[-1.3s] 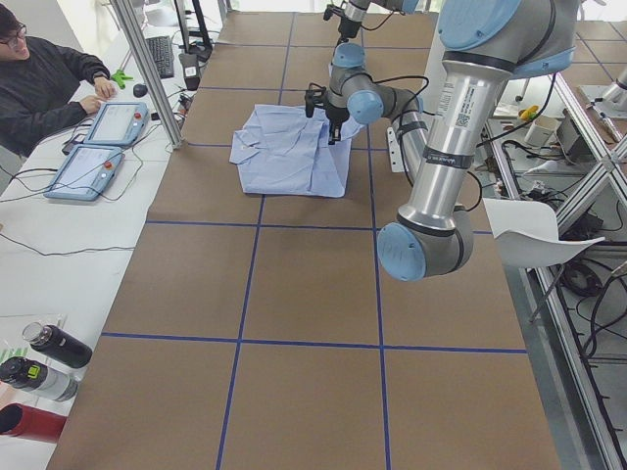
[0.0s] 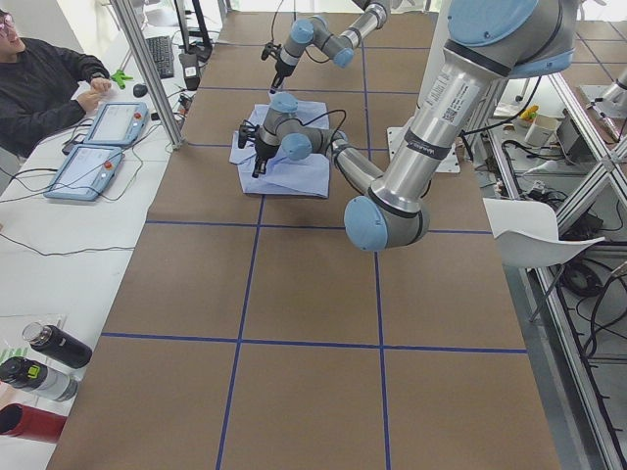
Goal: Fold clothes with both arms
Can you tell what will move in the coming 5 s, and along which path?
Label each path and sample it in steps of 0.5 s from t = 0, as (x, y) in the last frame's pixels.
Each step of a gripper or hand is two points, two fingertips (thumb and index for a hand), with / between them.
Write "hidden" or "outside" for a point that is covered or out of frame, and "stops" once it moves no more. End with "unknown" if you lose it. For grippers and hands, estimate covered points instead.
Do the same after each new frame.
robot's left gripper: (255, 177)/(255, 177) (252, 184)/(252, 183) (250, 178)/(252, 170) (282, 174)/(286, 153) (312, 177)/(314, 157) (316, 188)/(317, 169) (317, 197)/(318, 178) (318, 200)/(319, 181) (320, 200)/(321, 182) (320, 198)/(321, 183) (320, 189)/(320, 189)
robot's right gripper: (272, 94)/(272, 94) (268, 96)/(268, 96) (263, 90)/(265, 86) (264, 78)/(266, 67) stops

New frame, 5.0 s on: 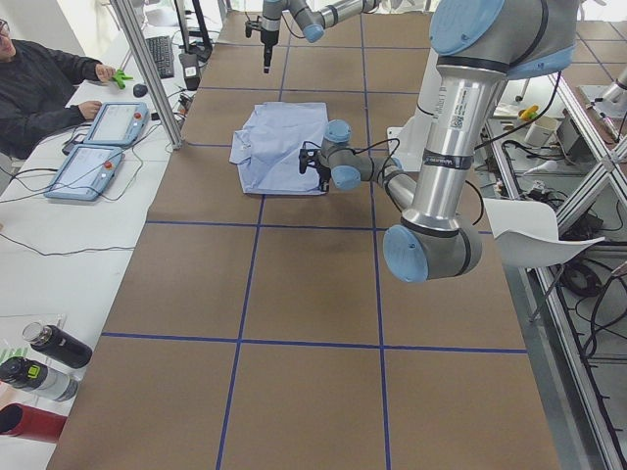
light blue shirt: (283, 150) (277, 157) (270, 165) (263, 172) (259, 177) (255, 180) stops
hand on the right: (102, 78)/(109, 80) (101, 79)/(107, 81) (99, 80)/(106, 82) (98, 80)/(105, 83) (99, 83)/(106, 86) (100, 86)/(107, 89) (100, 92)/(108, 95) (99, 95)/(107, 99) (100, 96)/(108, 100) (101, 97)/(110, 101) (97, 97)/(104, 102)
robot's left gripper: (320, 189)/(320, 189) (313, 194)/(313, 193) (273, 210)/(273, 210) (215, 220)/(215, 219) (197, 210)/(200, 205) (208, 211)/(216, 192) (210, 208)/(219, 188) stops
robot's right gripper: (266, 74)/(267, 63) (266, 73)/(267, 63) (266, 74)/(267, 63) (266, 73)/(267, 63) (268, 82)/(271, 72) (283, 115)/(291, 106) (301, 133)/(311, 123) (302, 135)/(307, 128) (299, 134)/(303, 129) (297, 134)/(300, 131) (298, 135)/(300, 133)

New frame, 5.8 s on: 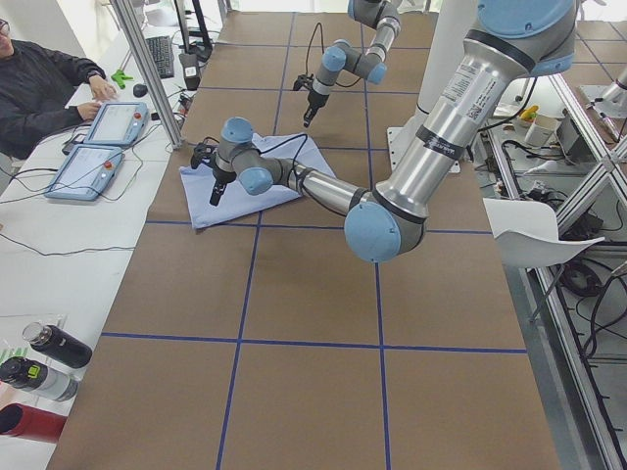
light blue shirt: (255, 180) (255, 180) (255, 180) (255, 180) (255, 180) (255, 180) (255, 180) (261, 175) (270, 170) (279, 166) (282, 164)
robot's left gripper: (215, 204)/(223, 184) (216, 203)/(225, 183) (218, 202)/(226, 182) (218, 202)/(226, 182) (218, 202)/(226, 182) (218, 202)/(226, 182) (218, 202)/(226, 182) (220, 200)/(228, 180) (238, 190)/(244, 169) (296, 176)/(299, 153) (335, 183)/(333, 161)
robot's right gripper: (306, 127)/(306, 127) (317, 117)/(317, 117) (302, 130)/(306, 125) (295, 134)/(301, 127) (298, 136)/(302, 131) (300, 137)/(303, 133) (302, 135)/(302, 135) (311, 128)/(311, 128) (331, 126)/(331, 126) stops

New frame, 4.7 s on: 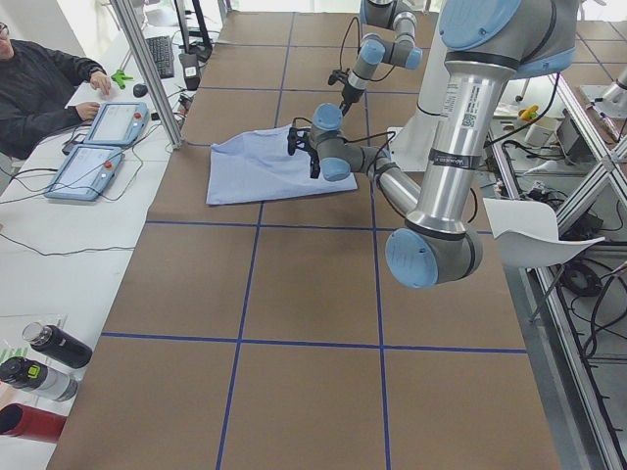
light blue shirt: (282, 164) (282, 164) (282, 164) (282, 164) (282, 164) (282, 164) (282, 164) (282, 164) (282, 164) (294, 157) (310, 148)
robot's left gripper: (313, 176)/(315, 153) (342, 188)/(338, 167) (350, 190)/(347, 174) (354, 188)/(351, 177) (356, 189)/(354, 179) (357, 188)/(355, 180) (356, 186)/(355, 179) (356, 187)/(355, 181) (355, 184)/(355, 184) (358, 166)/(358, 165) (372, 138)/(372, 138)
robot's right gripper: (336, 124)/(336, 124) (336, 124)/(336, 124) (336, 123)/(336, 123) (336, 122)/(336, 122) (336, 122)/(336, 122) (336, 122)/(336, 122) (336, 122)/(336, 122) (336, 122)/(336, 122) (336, 122)/(336, 122) (340, 114)/(340, 114) (363, 94)/(363, 94)

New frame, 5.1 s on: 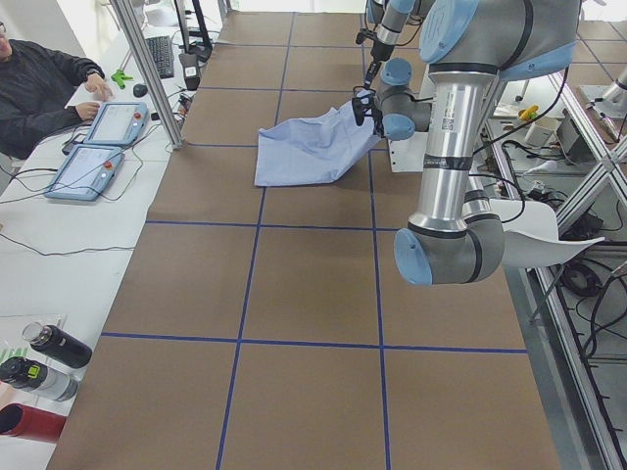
light blue shirt: (313, 146) (309, 148) (304, 150) (296, 152) (288, 153) (285, 152) stops
robot's left gripper: (375, 134)/(375, 134) (370, 130)/(370, 130) (327, 127)/(327, 127) (287, 140)/(287, 140) (262, 159)/(262, 159) (248, 172)/(248, 172) (245, 170)/(247, 161) (253, 169)/(263, 151) (241, 198)/(259, 181) (240, 267)/(258, 244) (263, 310)/(279, 280)
robot's right gripper: (365, 90)/(365, 90) (354, 89)/(354, 89) (321, 91)/(321, 91) (288, 105)/(288, 105) (267, 120)/(267, 120) (265, 122)/(266, 122) (261, 119)/(265, 111) (261, 91)/(265, 79) (278, 55)/(275, 43) (303, 30)/(299, 21) (319, 21)/(316, 11)

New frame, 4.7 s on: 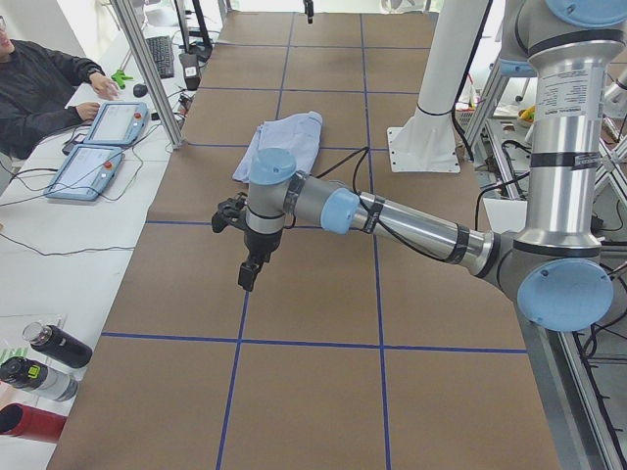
hand on the right: (99, 93)/(111, 98) (100, 93)/(112, 98) (101, 94)/(113, 97) (102, 94)/(115, 97) (103, 94)/(115, 97) (96, 93)/(106, 96) (91, 92)/(98, 96) stops
robot's left gripper: (249, 290)/(265, 264) (267, 312)/(283, 281) (287, 321)/(300, 289) (292, 322)/(305, 290) (293, 323)/(306, 291) (293, 323)/(306, 291) (295, 324)/(307, 292) (296, 325)/(308, 292) stops
robot's right gripper: (311, 24)/(307, 15) (323, 19)/(321, 10) (330, 10)/(328, 3) stops

